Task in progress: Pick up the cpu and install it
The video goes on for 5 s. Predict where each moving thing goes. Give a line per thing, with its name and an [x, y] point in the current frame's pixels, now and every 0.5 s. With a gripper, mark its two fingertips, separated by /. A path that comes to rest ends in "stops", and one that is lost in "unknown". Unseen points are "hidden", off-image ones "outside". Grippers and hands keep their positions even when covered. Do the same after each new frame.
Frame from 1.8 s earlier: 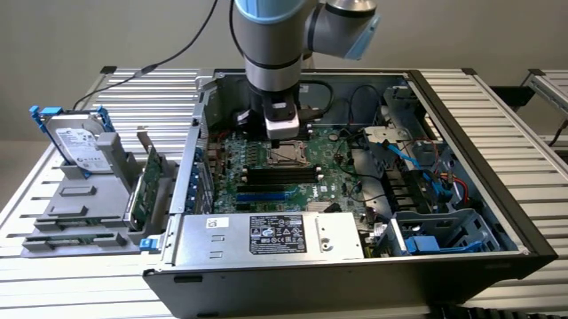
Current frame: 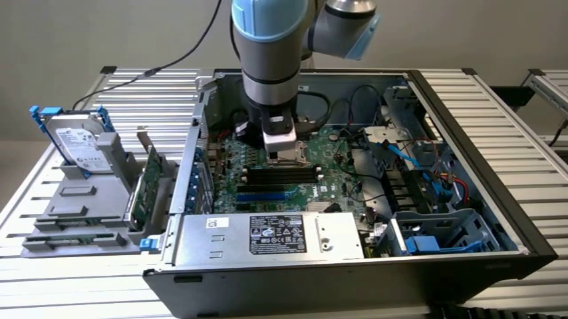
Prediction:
gripper: [273, 155]/[274, 155] [272, 156]/[272, 156] [271, 157]/[271, 157] [269, 159]/[269, 159] [267, 160]/[267, 160] stops

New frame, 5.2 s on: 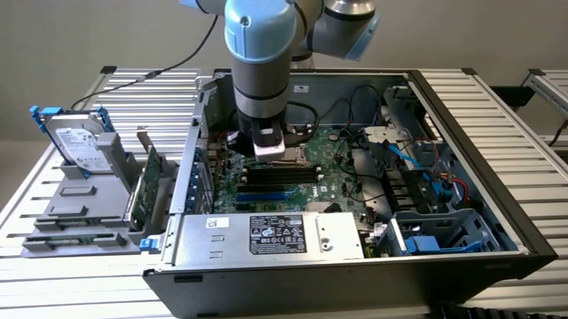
gripper: [263, 161]/[263, 161] [263, 161]/[263, 161] [263, 161]/[263, 161] [263, 161]/[263, 161] [262, 161]/[263, 161] [262, 160]/[263, 160] [262, 158]/[262, 158] [262, 151]/[262, 151] [262, 143]/[262, 143] [271, 141]/[271, 141] [274, 144]/[274, 144]

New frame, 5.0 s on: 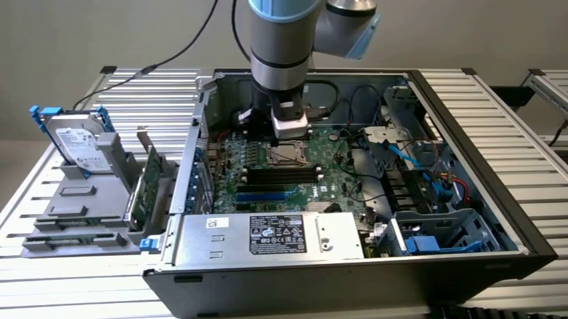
gripper: [274, 144]/[274, 144] [274, 146]/[275, 146] [275, 149]/[275, 149] [275, 151]/[275, 151] [274, 154]/[274, 154] [273, 156]/[273, 156] [271, 156]/[272, 156] stops

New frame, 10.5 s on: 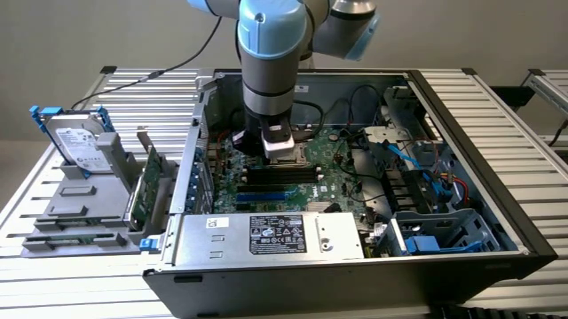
gripper: [266, 161]/[266, 161] [266, 158]/[266, 158] [266, 154]/[266, 154] [268, 150]/[268, 150] [270, 142]/[270, 142] [271, 142]/[271, 142] [272, 145]/[272, 145] [274, 150]/[274, 150] [274, 153]/[274, 153] stops

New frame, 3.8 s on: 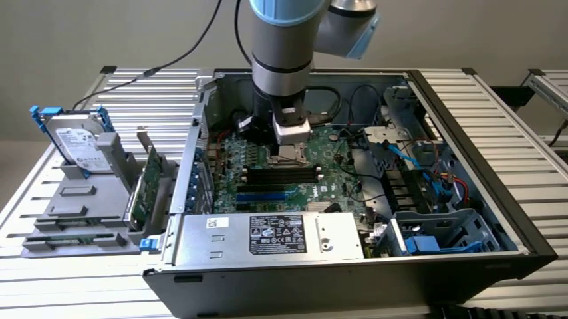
gripper: [274, 153]/[274, 153] [273, 153]/[274, 153] [273, 154]/[273, 154] [272, 155]/[272, 155] [269, 156]/[269, 156] [268, 156]/[268, 156] [267, 157]/[267, 156] [266, 157]/[267, 157] stops

